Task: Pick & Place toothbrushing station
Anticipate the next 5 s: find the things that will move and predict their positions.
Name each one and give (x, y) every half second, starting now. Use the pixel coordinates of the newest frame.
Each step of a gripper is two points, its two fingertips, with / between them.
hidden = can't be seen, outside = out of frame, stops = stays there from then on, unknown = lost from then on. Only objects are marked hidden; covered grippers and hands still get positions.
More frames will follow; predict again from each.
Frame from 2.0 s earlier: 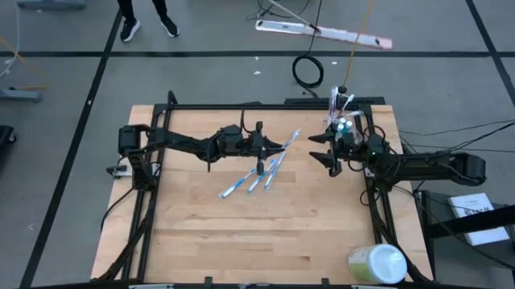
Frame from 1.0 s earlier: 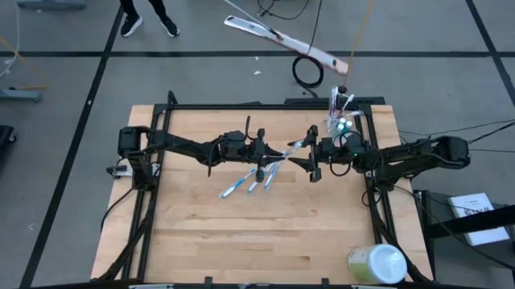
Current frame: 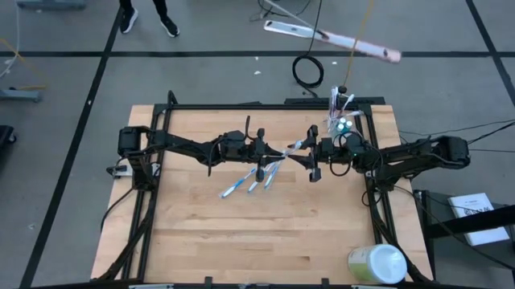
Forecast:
blue and white toothbrush: (287, 153) (287, 153) (287, 153) (287, 153) (287, 153) (291, 148) (310, 135) (330, 128) (345, 127) (359, 125) (364, 126)
robot's right gripper: (288, 155)/(288, 147) (288, 153)/(288, 148) (288, 152)/(288, 149) (288, 152)/(288, 150) (288, 152)/(288, 151) (288, 151)/(288, 150) (303, 132)/(304, 131) (327, 124)/(328, 123) (345, 121)/(346, 121) (362, 117)/(363, 116) (368, 116)/(369, 116)

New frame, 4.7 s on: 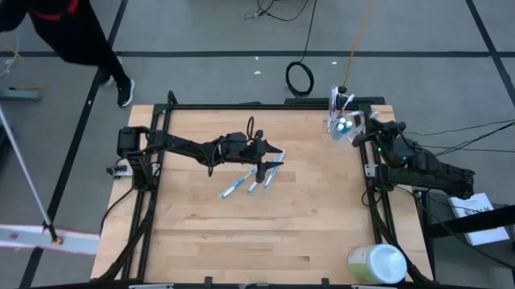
blue and white toothbrush: (365, 124) (363, 126) (361, 128) (358, 130) stops
robot's right gripper: (365, 116)/(366, 115) (364, 119)/(364, 119) (360, 121)/(361, 121) (358, 123)/(358, 123) (354, 125)/(355, 125) (356, 126)/(356, 126) (356, 126)/(358, 126) (354, 126)/(360, 125) (354, 124)/(364, 123) (357, 121)/(367, 120) (359, 113)/(370, 112)

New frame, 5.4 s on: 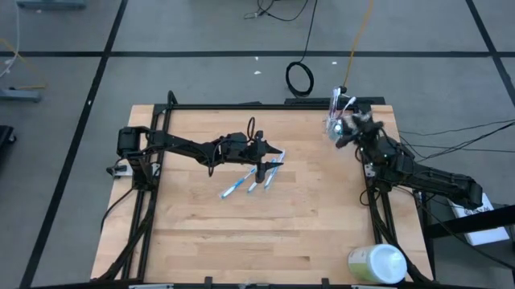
robot's left gripper: (282, 153)/(283, 164) (282, 153)/(283, 164) (282, 153)/(283, 164) (282, 153)/(283, 164) (282, 153)/(283, 164) (282, 153)/(283, 164) (282, 153)/(283, 164) (282, 153)/(283, 164) (276, 155)/(277, 166) (247, 171)/(249, 180) (250, 167)/(252, 177)
robot's right gripper: (344, 116)/(353, 114) (329, 150)/(331, 148) (336, 146)/(336, 146) (339, 144)/(339, 144) (342, 142)/(342, 142) (343, 141)/(343, 141) (343, 140)/(343, 140) (326, 141)/(326, 141) (325, 141)/(325, 141) (338, 133)/(338, 133) (356, 127)/(356, 127)

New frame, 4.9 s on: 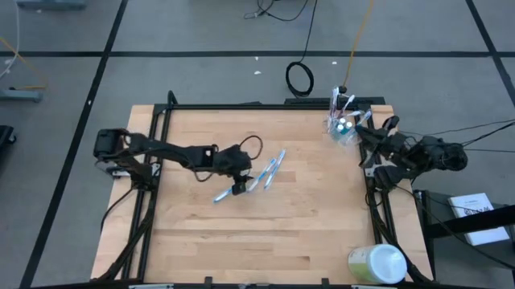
blue and white toothbrush: (233, 189) (233, 189) (233, 189) (232, 188) (231, 187) (230, 186) (247, 163) (263, 159) (276, 156) (279, 155) (281, 155)
robot's left gripper: (251, 168)/(253, 178) (235, 166)/(236, 176) (220, 184)/(221, 194) (225, 191)/(226, 200) (220, 189)/(222, 197) (219, 187)/(219, 188) (240, 164)/(240, 165) (260, 154)/(260, 155) (280, 156)/(279, 158) stops
robot's right gripper: (355, 127)/(355, 127) (344, 150)/(344, 150) (344, 148)/(344, 148) (341, 150)/(341, 150) (340, 151)/(340, 151) (340, 151)/(340, 151) (339, 149)/(339, 149) (331, 147)/(331, 147) (317, 147)/(320, 141) (303, 151)/(306, 141) (288, 157)/(290, 146)

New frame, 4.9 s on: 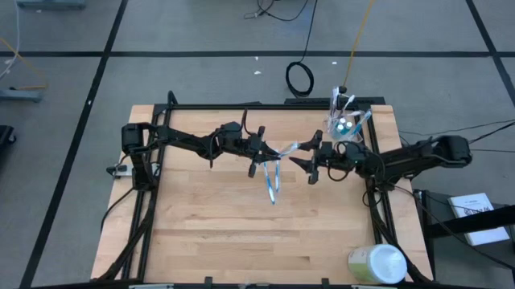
blue and white toothbrush: (281, 155) (282, 156) (282, 157) (282, 157) (283, 158) (283, 158) (284, 156) (287, 151) (309, 139) (339, 128) (355, 126)
robot's left gripper: (281, 157)/(281, 158) (281, 159)/(281, 160) (281, 159)/(280, 160) (281, 159)/(280, 160) (281, 159)/(280, 161) (281, 159)/(280, 161) (281, 159)/(280, 161) (283, 155)/(282, 163) (276, 144)/(274, 158) (272, 142)/(271, 155) (271, 140)/(271, 154)
robot's right gripper: (290, 156)/(291, 145) (283, 158)/(284, 148) (283, 160)/(283, 152) (283, 159)/(283, 154) (283, 158)/(283, 155) (283, 157)/(283, 156) (283, 157)/(283, 156) (283, 153)/(283, 152) (301, 137)/(302, 136) (338, 123)/(339, 122) (354, 121)/(355, 121)

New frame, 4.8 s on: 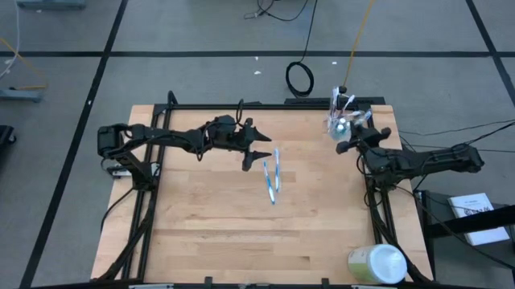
robot's left gripper: (271, 141)/(271, 154) (271, 141)/(271, 154) (271, 141)/(271, 154) (271, 141)/(271, 154) (271, 141)/(271, 154) (271, 141)/(271, 154) (271, 141)/(271, 154) (271, 141)/(271, 154) (271, 141)/(271, 154) (271, 141)/(271, 154) (263, 165)/(262, 177)
robot's right gripper: (351, 121)/(352, 121) (357, 120)/(358, 120) (358, 125)/(359, 125) (358, 128)/(359, 128) (357, 128)/(360, 128) (353, 128)/(361, 127) (350, 129)/(359, 128) (359, 123)/(367, 122) (363, 118)/(370, 119) (321, 135)/(325, 130) (318, 140)/(320, 135)

